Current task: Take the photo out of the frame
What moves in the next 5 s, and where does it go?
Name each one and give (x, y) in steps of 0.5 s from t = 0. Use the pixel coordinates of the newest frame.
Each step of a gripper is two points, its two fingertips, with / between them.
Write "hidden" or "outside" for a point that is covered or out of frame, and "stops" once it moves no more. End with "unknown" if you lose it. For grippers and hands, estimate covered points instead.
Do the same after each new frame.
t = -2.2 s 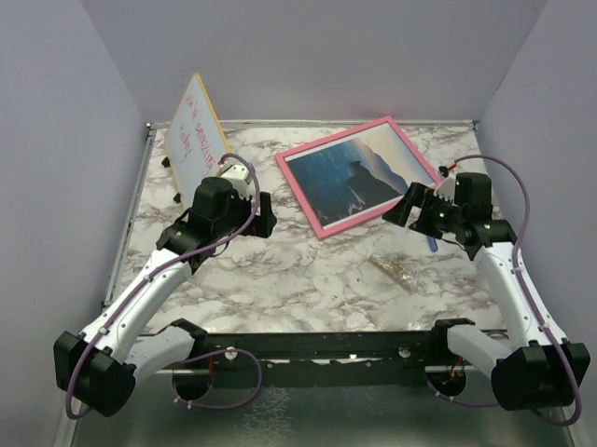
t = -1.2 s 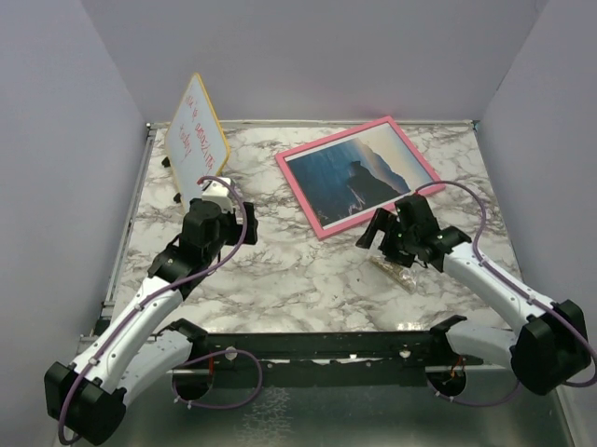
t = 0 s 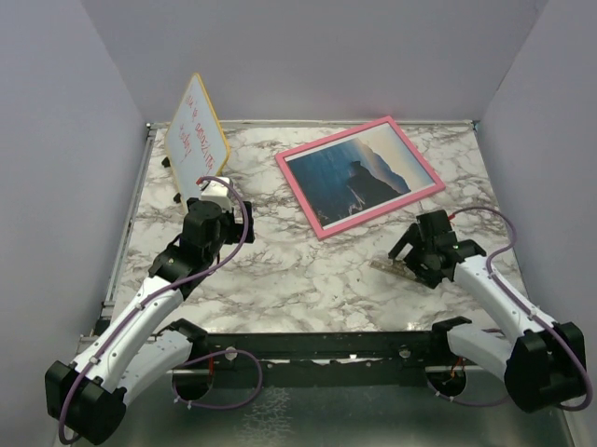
small clear plastic bag: (396, 270) (403, 273) (434, 288) (440, 291) (446, 290) (470, 286) (473, 283) (473, 279) stops
robot's right gripper: (391, 257)/(416, 278) (356, 231)/(380, 248) (387, 254)/(414, 272) (392, 239)/(416, 259) (400, 263)/(424, 285) (433, 244)/(452, 270) (432, 235)/(452, 261) (448, 254)/(467, 281) (434, 221)/(454, 246) (398, 195)/(419, 212) (396, 197)/(418, 213)

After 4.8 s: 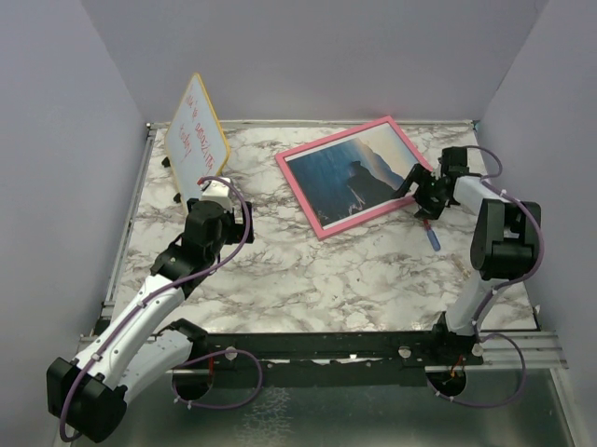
pink picture frame with photo: (358, 174) (358, 174) (358, 174) (358, 174) (358, 174) (358, 174) (358, 174) (354, 177) (331, 190) (320, 207) (319, 215)
blue and red screwdriver: (429, 231) (433, 231) (439, 231) (445, 231) (445, 231) hidden hidden hidden (445, 231) stops
robot's left gripper: (216, 217)/(251, 220) (217, 218)/(251, 221) (217, 218)/(251, 221) (217, 218)/(251, 221) (216, 217)/(251, 220) (216, 217)/(250, 220) (215, 217)/(250, 219) (214, 216)/(249, 219) (214, 216)/(249, 219) (217, 219)/(251, 222) (237, 234)/(267, 233)
robot's right gripper: (393, 198)/(414, 214) (399, 202)/(423, 217) (408, 211)/(434, 225) (402, 209)/(427, 223) (343, 204)/(367, 216) (336, 214)/(357, 229) (340, 221)/(353, 230) (342, 225)/(348, 229) (337, 239)/(344, 242) (351, 269)/(360, 270) (348, 270)/(376, 275)

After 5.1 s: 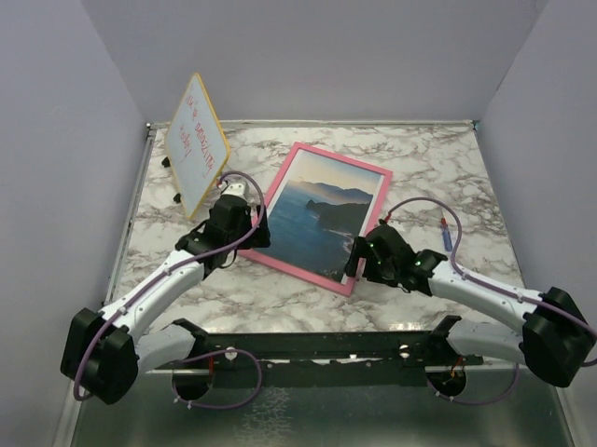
pink picture frame with photo: (319, 215) (319, 215) (319, 215) (320, 211) (322, 208) (324, 214) (326, 216) (326, 216) (326, 216) (330, 221) (338, 230)
robot's left gripper: (238, 234)/(268, 233) (233, 236)/(260, 233) (238, 239)/(254, 238) (250, 241)/(255, 240) (262, 251)/(266, 251) (277, 272)/(280, 272) (262, 259)/(292, 260) (260, 252)/(283, 252) (274, 253)/(280, 253) (278, 255)/(283, 256) (292, 277)/(297, 278)
robot's right gripper: (345, 269)/(373, 275) (334, 271)/(358, 277) (335, 271)/(359, 277) (338, 271)/(362, 278) (342, 261)/(369, 271) (348, 252)/(376, 264) (375, 233)/(404, 248) (368, 242)/(396, 256) (370, 246)/(397, 260) (378, 248)/(406, 264) (384, 245)/(411, 262)

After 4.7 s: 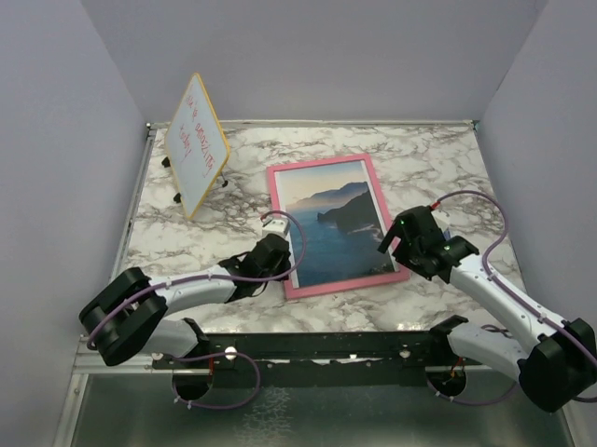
pink picture frame with photo: (333, 223) (341, 234) (349, 244) (353, 248) stops
robot's left gripper: (284, 265)/(289, 266) (293, 283)/(300, 284) (281, 285)/(302, 290) (260, 267)/(291, 267) (228, 265)/(259, 255) (226, 268)/(256, 258) (223, 261)/(253, 249) (209, 259)/(238, 243) (204, 258)/(233, 241) stops
robot's right gripper: (382, 247)/(409, 264) (383, 244)/(412, 261) (385, 236)/(412, 253) (360, 245)/(385, 257) (315, 242)/(345, 246) (309, 258)/(338, 262) (288, 267)/(312, 270) (284, 270)/(303, 274) stops

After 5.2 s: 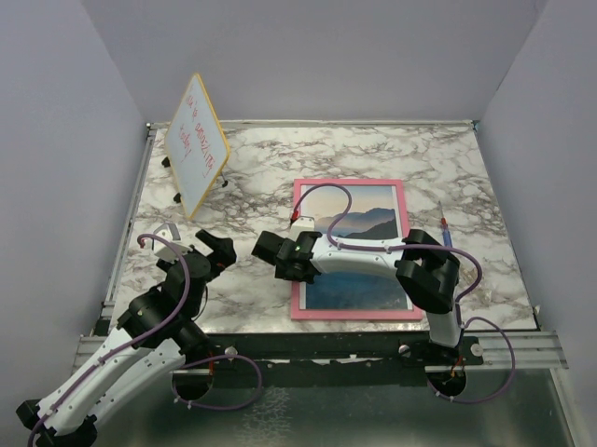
robot's left gripper: (203, 256)/(230, 240) (205, 257)/(232, 240) (205, 257)/(232, 241) (204, 257)/(231, 240) (200, 257)/(226, 240) (202, 259)/(230, 242) (226, 261)/(256, 250) (255, 265)/(281, 255) (264, 263)/(288, 250) (270, 260)/(294, 247) (283, 251)/(302, 242)
robot's right gripper: (284, 273)/(299, 274) (283, 274)/(300, 275) (287, 277)/(303, 276) (288, 277)/(300, 277) (295, 275)/(299, 276) (295, 276)/(299, 276) (300, 280)/(303, 280) (297, 290)/(300, 290) stops

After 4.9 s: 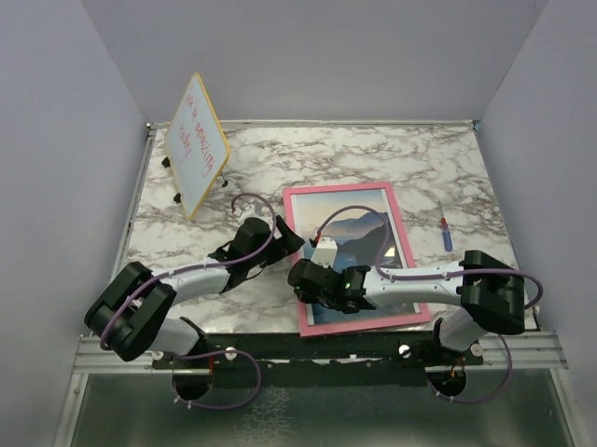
pink picture frame with photo: (351, 256) (352, 255) (353, 255) (354, 260) (350, 260) (340, 259) (337, 260) (335, 261) (333, 261) (334, 259) (338, 258)
robot's left gripper: (281, 251)/(302, 240) (294, 251)/(310, 243) (298, 253)/(304, 249) (300, 252)/(305, 249) (295, 249)/(300, 246) (284, 248)/(289, 245) (281, 249)/(287, 246) (279, 250)/(285, 247) (273, 245)/(291, 236) (274, 233)/(291, 224) (275, 233)/(291, 223)
robot's right gripper: (298, 289)/(301, 289) (299, 288)/(302, 288) (300, 288)/(303, 288) (294, 287)/(302, 286) (286, 285)/(297, 285) (276, 288)/(288, 288) (277, 293)/(286, 293) (279, 295)/(284, 295) (279, 298)/(284, 297) (280, 292)/(285, 292) (288, 291)/(292, 290)

